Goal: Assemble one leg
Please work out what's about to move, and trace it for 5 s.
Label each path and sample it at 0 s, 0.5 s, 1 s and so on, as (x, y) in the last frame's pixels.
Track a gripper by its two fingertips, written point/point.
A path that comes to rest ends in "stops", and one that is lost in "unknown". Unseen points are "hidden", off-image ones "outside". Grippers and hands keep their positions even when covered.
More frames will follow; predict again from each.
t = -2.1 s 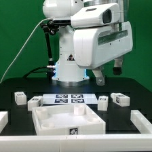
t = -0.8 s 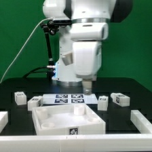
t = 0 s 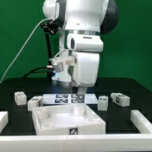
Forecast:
white square tabletop: (68, 121) (68, 121) (68, 121) (68, 121) (67, 121) (65, 121) (82, 121) (105, 124) (108, 125) stops
gripper: (81, 99)/(77, 93) (76, 101)/(72, 95) (67, 109)/(64, 101) (64, 116)/(62, 107) (63, 112)/(62, 110) (63, 112)/(62, 111) (80, 112)/(80, 111) (102, 114)/(102, 114) (105, 117)/(104, 114) (107, 120)/(102, 111) (107, 119)/(102, 111)

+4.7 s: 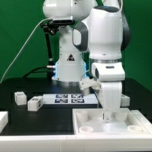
white table leg with tags: (121, 100) (121, 100) (121, 100) (121, 100) (121, 100) (121, 100) (121, 100) (121, 100) (121, 100) (121, 100) (120, 96)
gripper: (107, 120)/(102, 111) (108, 109)/(104, 102) (107, 95)/(105, 90) (104, 96)/(113, 91) (113, 95)/(130, 92) (115, 95)/(132, 92) (115, 96)/(131, 93) (115, 98)/(131, 94) (114, 102)/(130, 98) (118, 102)/(126, 100) (118, 98)/(125, 96)

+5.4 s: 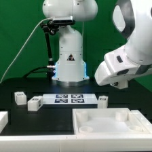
white table leg with tags: (119, 83) (120, 86) (121, 89) (123, 92) (124, 93) (135, 99) (138, 106) (138, 110) (138, 111) (139, 112) (139, 113)
gripper: (116, 84)/(124, 82) (117, 89)/(125, 87) (122, 88)/(130, 85) (118, 91)/(127, 89) (120, 89)/(130, 88) (134, 94)/(144, 92) (130, 105)/(141, 103) (134, 106)/(145, 105) (134, 109)/(145, 107) (128, 110)/(150, 107) (128, 107)/(151, 104)

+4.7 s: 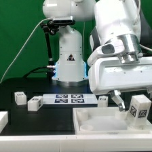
white table leg with tags: (139, 113) (139, 113) (139, 113) (139, 113) (140, 113) (137, 111) (133, 109) (132, 110) stops
gripper: (127, 110)/(151, 107) (128, 99)/(151, 96) (132, 104)/outside (129, 107)/(151, 98) (131, 107)/(148, 100) (132, 105)/(143, 101) (125, 102)/(138, 101) (128, 102)/(141, 102) (123, 104)/(149, 105) (118, 109)/(145, 104) (125, 109)/(145, 101)

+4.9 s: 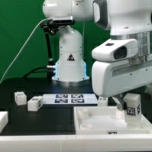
white square tabletop: (108, 123) (108, 123) (108, 123) (108, 123) (109, 124) (109, 125) stops
white table leg with tags: (133, 111) (133, 111) (135, 110) (133, 111) (133, 112) (134, 112) (135, 113) (135, 113) (135, 113) (135, 113) (134, 114)
gripper: (123, 109)/(145, 102) (125, 109)/(143, 100) (130, 107)/(138, 103) (127, 107)/(139, 105) (127, 107)/(140, 107) (132, 107)/(142, 108) (124, 106)/(151, 105) (123, 109)/(150, 104) (122, 111)/(146, 105) (129, 109)/(140, 107) (128, 110)/(141, 109)

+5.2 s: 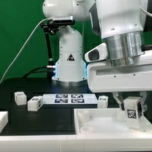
white table leg with tags: (134, 114) (135, 114) (138, 114) stops
gripper: (127, 110)/(140, 110) (129, 109)/(138, 111) (122, 109)/(147, 111) (124, 109)/outside (124, 112)/(150, 108) (131, 111)/(143, 109) (133, 110)/(145, 111) (134, 110)/(143, 112) (132, 110)/(147, 113) (127, 111)/outside (125, 114)/outside

